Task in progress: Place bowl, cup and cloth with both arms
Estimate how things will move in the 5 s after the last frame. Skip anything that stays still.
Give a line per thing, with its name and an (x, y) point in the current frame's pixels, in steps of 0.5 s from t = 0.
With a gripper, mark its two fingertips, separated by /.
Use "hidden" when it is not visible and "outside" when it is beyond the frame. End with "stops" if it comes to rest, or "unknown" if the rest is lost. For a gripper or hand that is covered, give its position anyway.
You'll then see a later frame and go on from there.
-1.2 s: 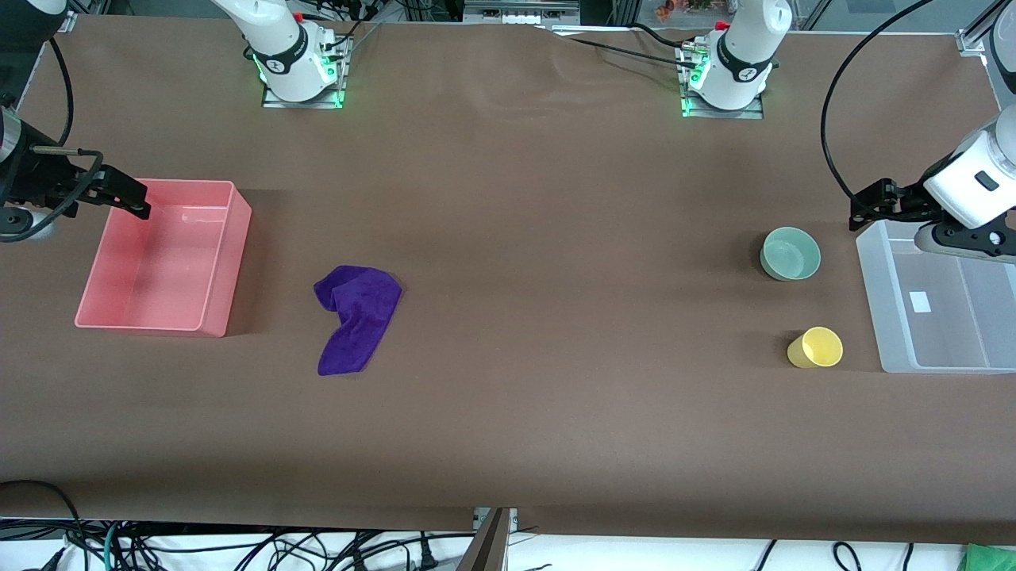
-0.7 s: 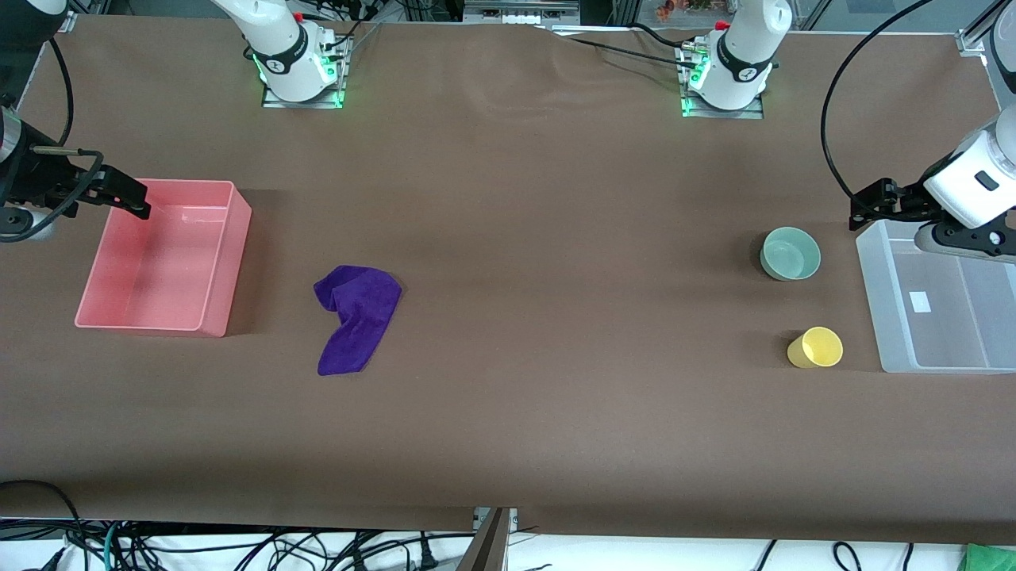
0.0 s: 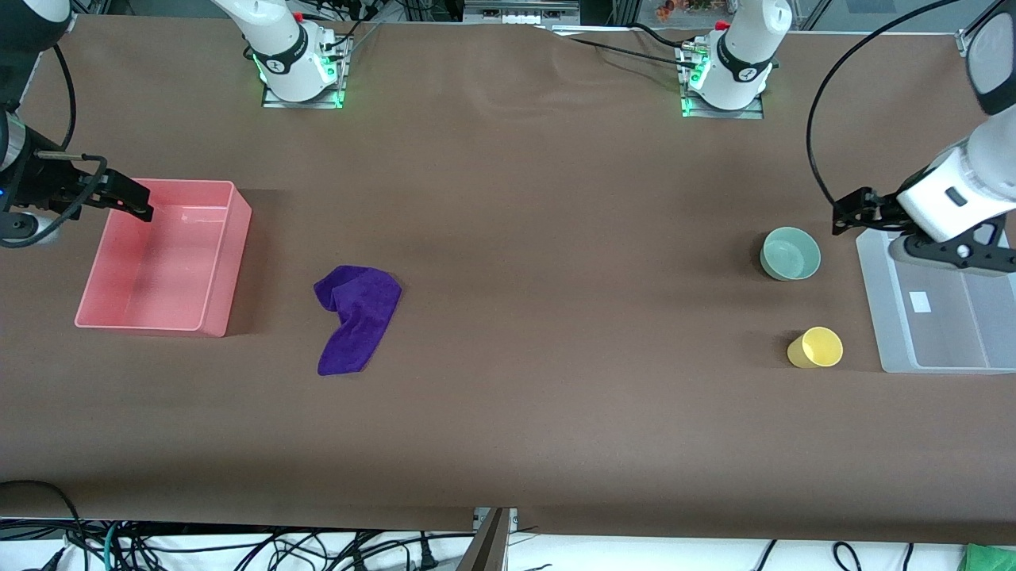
purple cloth: (356, 316) (356, 316) (356, 316) (356, 316) (356, 316) (311, 306) (264, 296) (226, 283) (202, 267) (177, 250) (178, 248)
green bowl: (789, 254) (789, 254) (788, 253) (786, 253) (784, 252) (851, 250) (920, 249) (955, 253) (942, 266) (929, 279) (925, 282)
robot's left gripper: (836, 229)/(898, 239) (823, 242)/(873, 255) (823, 244)/(866, 261) (795, 250)/(832, 265) (801, 259)/(810, 263) (842, 263)/(843, 263) (953, 250)/(954, 251) (974, 278)/(976, 279) (950, 289)/(969, 296) (910, 298)/(956, 324) (852, 330)/(894, 357)
robot's right gripper: (81, 214)/(147, 215) (114, 238)/(174, 239) (215, 270)/(266, 270) (284, 282)/(328, 282) (329, 291)/(368, 292) (347, 295)/(361, 296) (309, 291)/(313, 291) (169, 247)/(173, 246) (120, 218)/(125, 218) (148, 222)/(151, 222) (161, 226)/(173, 224)

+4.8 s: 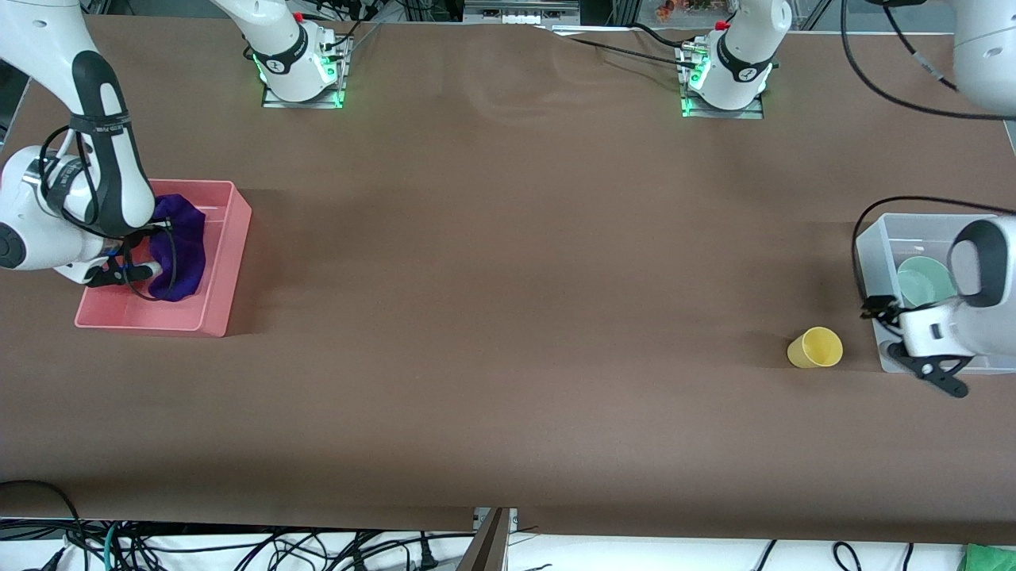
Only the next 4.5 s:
yellow cup: (816, 347) (816, 347) (816, 347) (840, 345) (951, 282) (952, 277) (936, 281) stops
robot's left gripper: (867, 314)/(911, 341) (835, 340)/(876, 361) (821, 352)/(847, 363) (853, 352)/(854, 353) (965, 290)/(967, 291) (976, 282)/(980, 284) (966, 286)/(1004, 303) (914, 281)/(963, 311) (888, 248)/(940, 276) (836, 227)/(894, 248)
robot's right gripper: (163, 224)/(167, 224) (134, 232)/(164, 227) (114, 250)/(168, 232) (98, 232)/(163, 220) (61, 216)/(131, 206) (66, 215)/(134, 207) (68, 216)/(136, 209) stops

